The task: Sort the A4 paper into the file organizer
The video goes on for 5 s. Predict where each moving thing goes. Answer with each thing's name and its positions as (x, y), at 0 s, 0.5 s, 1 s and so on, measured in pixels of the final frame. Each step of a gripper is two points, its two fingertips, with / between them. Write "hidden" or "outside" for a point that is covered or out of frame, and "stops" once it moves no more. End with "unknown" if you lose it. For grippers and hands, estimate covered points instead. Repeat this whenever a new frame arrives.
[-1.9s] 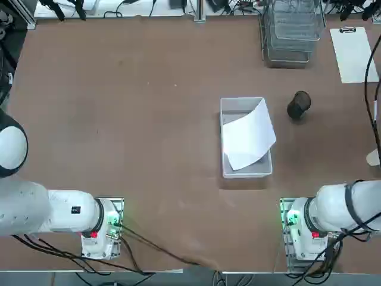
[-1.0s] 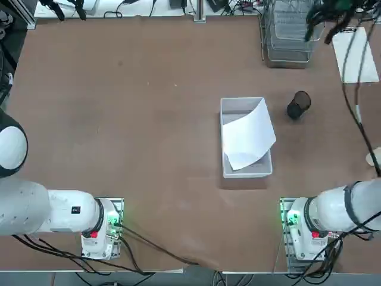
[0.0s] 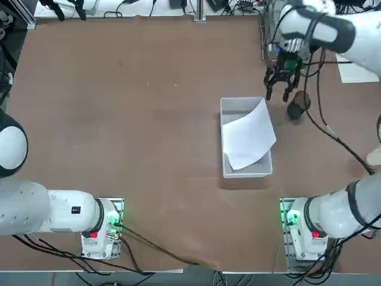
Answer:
white A4 paper sheet: (249, 135) (249, 135) (249, 135) (249, 136) (248, 136) (254, 116) (263, 87) (276, 49) (290, 12) (299, 1) (309, 1)
right gripper: (268, 99)/(285, 101) (264, 115)/(280, 116) (263, 124)/(277, 125) (265, 127)/(274, 128) (266, 131)/(272, 131) (274, 110)/(279, 110) (282, 89)/(286, 89) outside outside outside (322, 7)/(323, 11)

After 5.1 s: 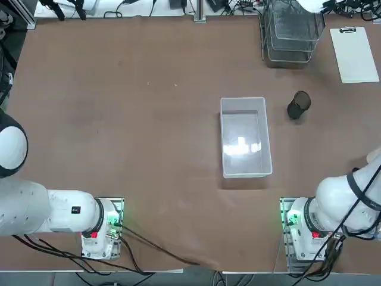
white A4 paper sheet: (312, 1) (307, 0) (299, 8) (296, 20) (298, 15) (294, 7) (292, 4) (294, 9) (295, 14) stops
right gripper: (322, 7)/(323, 11) (320, 4)/(321, 7) (311, 22)/(313, 25) (310, 32)/(311, 35) (313, 22)/(313, 25) (302, 16)/(303, 20) (298, 14)/(298, 19) (299, 13)/(299, 24) (304, 10)/(307, 27) (312, 11)/(323, 26) (320, 10)/(336, 21)

